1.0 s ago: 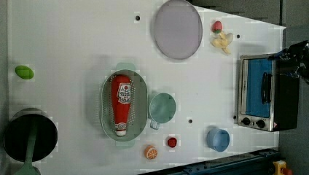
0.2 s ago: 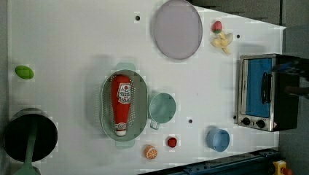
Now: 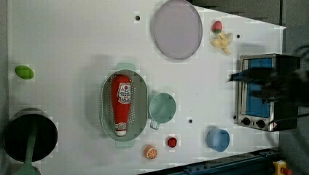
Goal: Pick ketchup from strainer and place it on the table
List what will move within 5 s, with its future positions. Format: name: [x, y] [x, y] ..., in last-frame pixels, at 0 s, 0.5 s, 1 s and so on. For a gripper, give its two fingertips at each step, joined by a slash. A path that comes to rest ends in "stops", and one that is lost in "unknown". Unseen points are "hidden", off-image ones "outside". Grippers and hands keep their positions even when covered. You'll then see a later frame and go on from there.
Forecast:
red ketchup bottle: [121, 103] [121, 103] [121, 103] [121, 103] [121, 103] [122, 103] [131, 100] [159, 85] [196, 58] [243, 51] [244, 60]
black robot gripper: [228, 79]/[250, 94] [150, 111]/[167, 113] [114, 117]/[131, 120] [112, 112]/[128, 114] [110, 108]/[128, 109] [112, 105]/[129, 107] [118, 101]/[137, 104] [143, 85]/[166, 90] [182, 59]/[203, 66] [229, 52]/[249, 58] [231, 61]/[251, 67]

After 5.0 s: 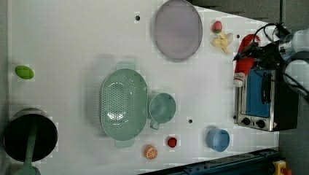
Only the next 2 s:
red ketchup bottle: [246, 59] [221, 74] [203, 90] [197, 93] [195, 92]
black robot gripper: [233, 59]/[253, 66] [210, 74]/[227, 80] [194, 89]/[209, 94] [204, 74]/[218, 85] [237, 51]/[253, 64]

